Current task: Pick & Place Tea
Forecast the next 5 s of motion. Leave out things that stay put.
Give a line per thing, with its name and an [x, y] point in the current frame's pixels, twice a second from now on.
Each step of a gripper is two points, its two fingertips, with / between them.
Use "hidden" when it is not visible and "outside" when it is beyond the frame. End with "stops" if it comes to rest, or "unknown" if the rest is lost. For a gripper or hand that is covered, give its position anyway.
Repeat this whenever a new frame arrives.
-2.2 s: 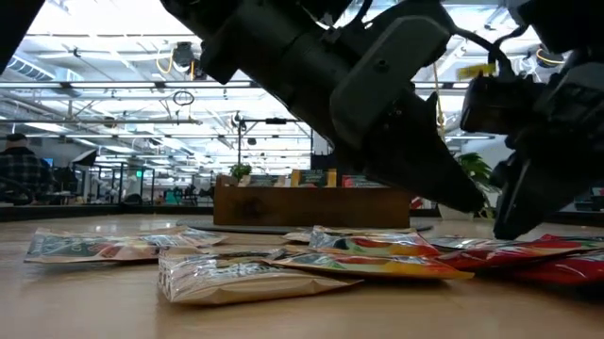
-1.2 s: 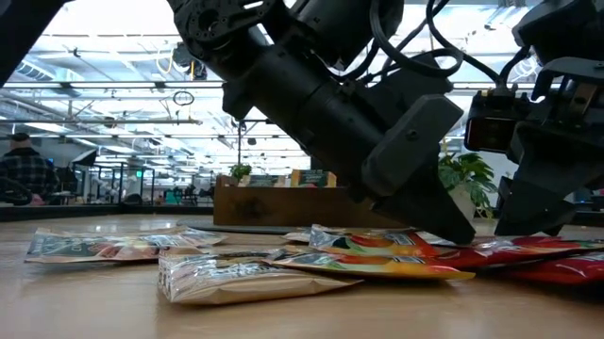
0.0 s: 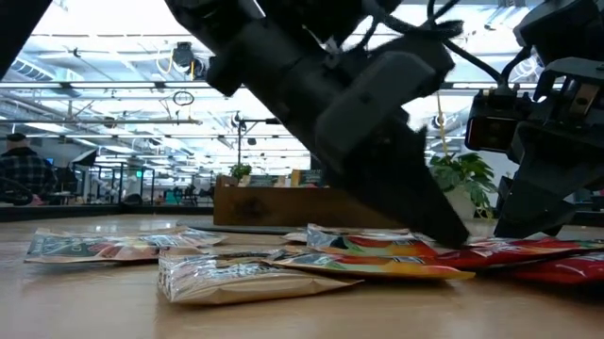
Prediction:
red strawberry tea packet: [476, 245] [477, 241] [478, 240] [478, 228] [459, 166] [422, 94] [400, 99] [386, 112] [373, 122] [362, 124] [351, 125]
left gripper: [462, 243]/[455, 241] [488, 242]/[479, 241] [488, 242]/[479, 241] [481, 224]/[473, 223] [425, 124]/[391, 132] [353, 31]/[295, 46] [354, 68]/[338, 75] [360, 95]/[348, 97] [358, 114]/[349, 112] [342, 122]/[335, 118] [330, 124]/[324, 119]
right gripper: [498, 236]/[505, 225] [500, 234]/[505, 223] [505, 229]/[492, 206] [502, 222]/[488, 203] [475, 161]/[475, 151] [444, 94]/[448, 85] [428, 100]/[431, 92] [412, 110]/[416, 101] [406, 119]/[409, 110] [416, 128]/[414, 121] [391, 65]/[396, 53]

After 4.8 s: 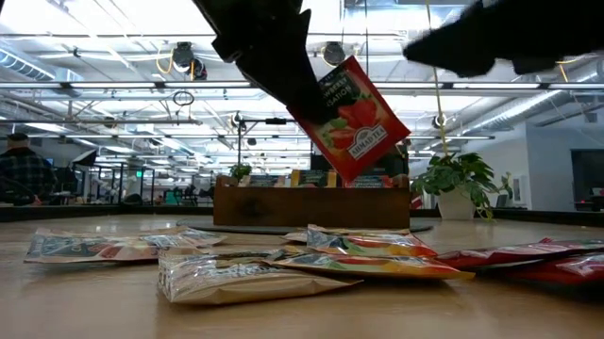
red strawberry tea packet: [348, 121] [356, 132] [361, 134] [356, 137] [357, 138] [371, 113] [380, 98] [368, 136] [364, 158] [365, 179] [367, 195]
left gripper: [327, 119]/[321, 115] [334, 131]/[327, 126] [339, 133]/[332, 128] [333, 137]/[327, 131] [335, 137]/[328, 131] [285, 101]/[280, 97] [228, 90]/[224, 86] [227, 97]/[224, 92] [222, 103]/[221, 96] stops
right gripper: [406, 54]/[410, 49] [368, 81]/[376, 58] [363, 84]/[382, 97] [339, 116]/[361, 105] [340, 117]/[354, 109] [360, 95]/[368, 89] [376, 84]/[382, 80] [362, 123]/[368, 119] [358, 146]/[363, 142] [359, 157]/[364, 154] [359, 148]/[365, 149]

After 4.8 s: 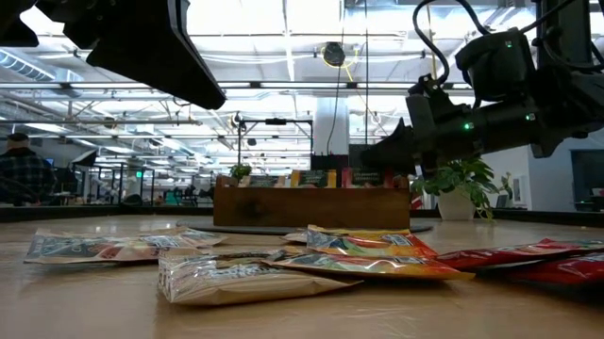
yellow mango tea packet: [369, 244] [369, 244] [369, 244] [369, 244] [369, 244] [371, 240] [374, 235] [376, 232] [377, 232] [377, 232] [374, 226]
left gripper: [220, 105]/[219, 98] [220, 105]/[219, 98] [252, 96]/[250, 90] [286, 176]/[282, 172] [310, 197]/[306, 193] [309, 207]/[309, 202] [308, 218]/[313, 211] [306, 227]/[313, 220] [295, 233]/[301, 227] [288, 232]/[308, 198] [320, 229]/[332, 189]
right gripper: [361, 157]/[366, 155] [358, 135]/[363, 139] [394, 73]/[399, 73] [459, 169]/[437, 127] [435, 199]/[413, 141] [419, 209]/[409, 170] [403, 220]/[404, 198] [390, 229]/[400, 221] stops

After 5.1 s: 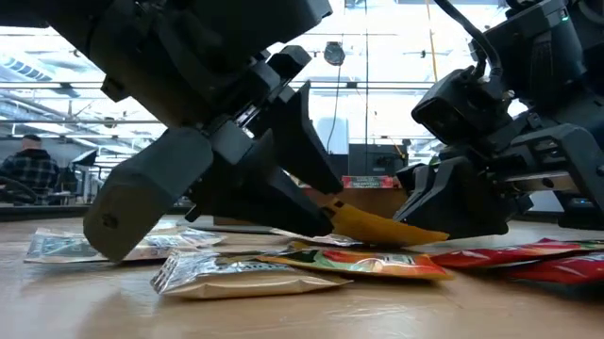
yellow mango tea packet: [373, 224] [366, 217] [368, 155] [372, 79] [376, 3] [385, 33] [385, 43] [398, 38] [414, 63] [428, 73] [422, 56]
beige tea packet: [113, 247] [112, 247] [117, 245] [123, 242] [130, 239] stops
left gripper: [328, 229]/[338, 189] [323, 212]/[328, 194] [326, 149]/[330, 139] [330, 75]/[334, 70] [335, 0]/[338, 0] [333, 17]/[336, 7] [332, 26]/[335, 17] [312, 1]/[308, 4] [336, 9]/[290, 23] [359, 24]/[282, 42] [391, 41]/[351, 54]
right gripper: [391, 227]/[398, 218] [395, 225]/[401, 216] [401, 161]/[396, 166] [408, 80]/[390, 105] [415, 0]/[384, 43] [396, 12]/[377, 60] [377, 28]/[384, 50] [391, 29]/[396, 43] [405, 68]/[411, 67] [417, 88]/[424, 78] [411, 71]/[418, 63]

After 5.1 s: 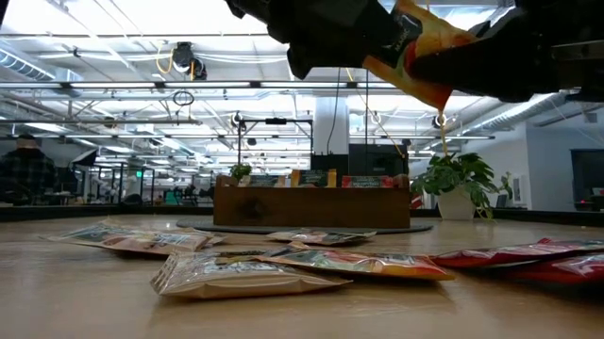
yellow mango tea packet: [420, 53] [421, 53] [405, 81] [392, 97] [389, 99] [384, 102] [382, 93] [359, 66] [314, 105] [298, 121] [309, 100]
left gripper: [398, 44]/[368, 57] [397, 66]/[391, 60] [378, 92]/[372, 86] [367, 105]/[362, 99] [364, 108]/[358, 102] [360, 111]/[354, 105] [298, 91]/[294, 86] [223, 104]/[223, 98] [200, 123]/[203, 116] [215, 110]/[216, 104] [242, 84]/[242, 75]
right gripper: [410, 68]/[416, 59] [411, 68]/[417, 59] [434, 97]/[437, 87] [422, 32]/[430, 36] [379, 48]/[393, 56] [367, 64]/[379, 62] [364, 61]/[374, 56] [350, 41]/[358, 37] [308, 83]/[315, 81] [293, 98]/[299, 95] [308, 72]/[315, 69]

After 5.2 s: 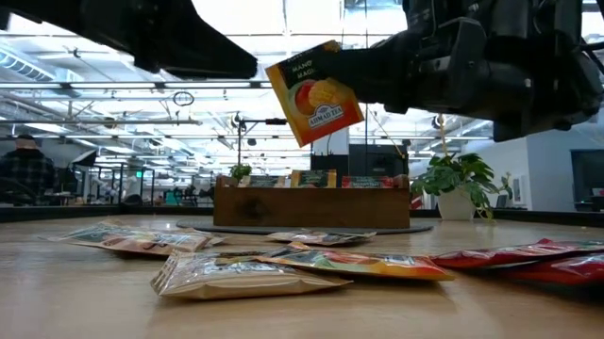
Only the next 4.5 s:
yellow mango tea packet: [314, 94] [312, 95] [304, 111] [296, 127] [291, 134] [289, 136] [288, 134] [295, 129] [307, 143] [311, 170]
left gripper: [253, 73]/[253, 62] [282, 78]/[278, 92] [277, 93]/[272, 100] [271, 109]/[267, 107] [268, 115]/[264, 111] [268, 116]/[263, 112] [266, 115]/[261, 111] [244, 97]/[242, 92] [207, 69]/[208, 62] [192, 63]/[193, 55]
right gripper: [315, 64]/[323, 60] [313, 66]/[321, 62] [316, 78]/[323, 73] [319, 91]/[325, 84] [311, 102]/[318, 95] [296, 112]/[306, 107] [284, 116]/[295, 112] [290, 114]/[298, 111] [305, 132]/[312, 128] [308, 161]/[314, 157]

